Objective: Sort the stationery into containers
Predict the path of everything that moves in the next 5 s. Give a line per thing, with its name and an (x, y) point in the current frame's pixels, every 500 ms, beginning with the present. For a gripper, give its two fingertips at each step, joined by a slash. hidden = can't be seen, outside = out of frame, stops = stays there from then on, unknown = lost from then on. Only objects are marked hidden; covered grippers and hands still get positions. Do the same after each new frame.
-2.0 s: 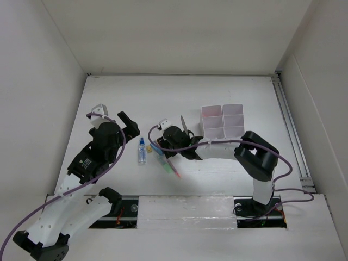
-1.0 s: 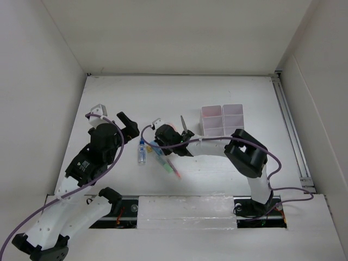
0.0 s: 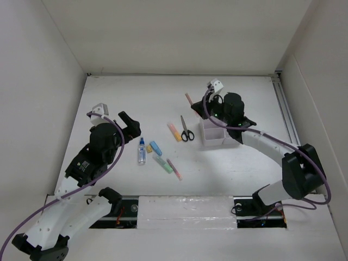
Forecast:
thin orange pen: (192, 105) (201, 104) (206, 102) (206, 103) (206, 106) (206, 107) hidden hidden hidden (211, 116) (211, 116)
robot's left gripper: (118, 131)/(137, 122) (126, 128)/(146, 123) (130, 128)/(149, 125) (132, 127)/(151, 125) (132, 127)/(151, 126) (133, 127)/(152, 126) (133, 127)/(152, 126) (132, 127)/(151, 126) (121, 132)/(140, 124) stops
robot's right gripper: (191, 106)/(191, 106) (202, 102)/(202, 102) (205, 101)/(205, 101) (206, 104)/(206, 104) (206, 106)/(206, 106) (207, 108)/(207, 107) (206, 109)/(208, 107) (205, 110)/(208, 104) (177, 130)/(187, 124) (174, 160)/(181, 156) (170, 162)/(176, 158)

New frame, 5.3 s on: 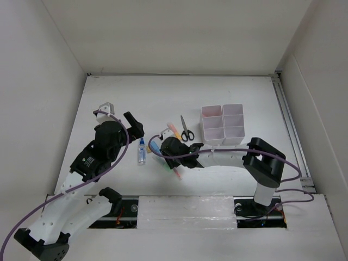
thin pink pen: (174, 169) (179, 155) (184, 138) (189, 121) (207, 101) (207, 106) (208, 110) (210, 111) (211, 115) hidden (211, 115)
robot's left gripper: (121, 132)/(141, 124) (121, 132)/(140, 124) (120, 132)/(140, 124) (120, 132)/(140, 124) (120, 132)/(140, 124) (121, 131)/(141, 124) (123, 131)/(143, 124) (124, 130)/(143, 124) (124, 130)/(143, 124) (115, 133)/(134, 123) (113, 133)/(133, 123)
robot's right gripper: (168, 162)/(174, 158) (169, 163)/(173, 160) (172, 162)/(172, 162) (182, 116)/(182, 116) (200, 94)/(201, 93) (199, 103)/(199, 103) (201, 106)/(201, 105) (201, 107)/(201, 106) (200, 112)/(202, 98) (167, 112)/(182, 100) (158, 117)/(174, 110)

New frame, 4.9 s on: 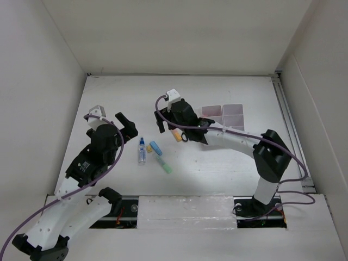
orange highlighter: (175, 132) (174, 132) (173, 133) (176, 132) (178, 131) (199, 116) (226, 97) (227, 103) (228, 106) stops
robot's right gripper: (158, 121)/(174, 113) (165, 126)/(178, 120) (168, 136)/(176, 133) (168, 132)/(172, 130) (172, 135)/(175, 133) (195, 96)/(197, 93) (222, 96)/(224, 92) (223, 96)/(224, 93) (223, 104)/(224, 101) stops

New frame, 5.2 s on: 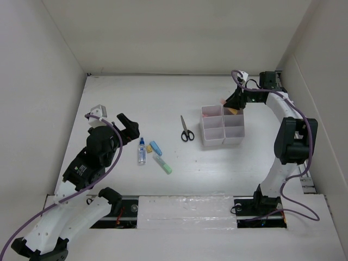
orange highlighter: (229, 107) (229, 107) (229, 107) (231, 107) (232, 107) (232, 107) (232, 108) (233, 113) hidden (234, 114) (234, 114)
robot's left gripper: (117, 131)/(137, 123) (117, 130)/(137, 122) (118, 130)/(137, 123) (119, 130)/(138, 123) (121, 130)/(140, 123) (121, 129)/(141, 123) (121, 129)/(141, 123) (121, 129)/(140, 123) (111, 133)/(130, 122) (106, 135)/(125, 123) (107, 135)/(126, 123)
robot's right gripper: (224, 105)/(225, 102) (225, 105)/(226, 102) (224, 105)/(226, 102) (226, 102)/(227, 100) (226, 105)/(227, 102) (227, 105)/(227, 103) (227, 105)/(228, 102) (224, 109)/(228, 97) (194, 102)/(210, 90) (158, 137)/(175, 126) (154, 156)/(169, 146)

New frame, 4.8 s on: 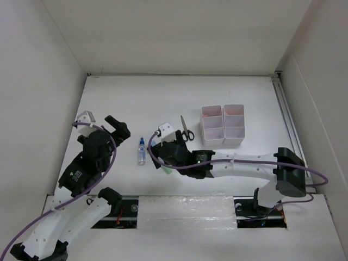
green highlighter: (163, 164) (163, 164) (163, 164) (163, 164) (163, 165) (169, 158) (187, 138) (207, 120) (225, 105) (229, 107) (231, 106)
robot's left gripper: (106, 135)/(124, 123) (108, 135)/(127, 124) (108, 134)/(127, 123) (108, 134)/(126, 123) (107, 134)/(125, 124) (107, 134)/(125, 124) (108, 134)/(127, 124) (113, 132)/(132, 123) (114, 131)/(134, 123) (118, 131)/(137, 123) (119, 130)/(138, 123)
robot's right gripper: (154, 153)/(171, 143) (154, 159)/(166, 149) (158, 167)/(168, 158) (153, 164)/(160, 157) (155, 163)/(160, 158) (163, 162)/(166, 159) (185, 113)/(187, 110) (206, 101)/(208, 97) (217, 101)/(219, 98) (222, 104)/(223, 101) (224, 103)/(225, 100)

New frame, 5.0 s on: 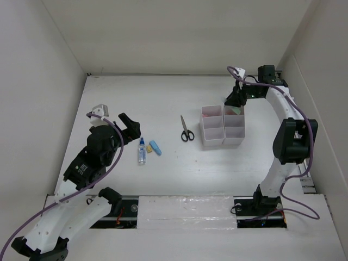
green highlighter: (231, 106) (231, 106) (231, 106) (231, 106) (231, 106) (231, 107) (231, 107) (232, 109) (232, 113) stops
robot's left gripper: (119, 130)/(138, 123) (119, 130)/(139, 123) (119, 130)/(139, 123) (119, 130)/(139, 123) (119, 130)/(139, 123) (119, 130)/(139, 123) (119, 130)/(139, 123) (119, 130)/(139, 123) (119, 130)/(139, 123) (110, 133)/(130, 123) (99, 138)/(116, 123)
robot's right gripper: (224, 103)/(225, 100) (224, 103)/(225, 101) (224, 103)/(225, 100) (224, 103)/(225, 100) (224, 103)/(225, 100) (224, 104)/(225, 101) (225, 105)/(226, 102) (225, 106)/(226, 103) (224, 105)/(228, 91) (183, 94)/(194, 80) (148, 121)/(164, 112)

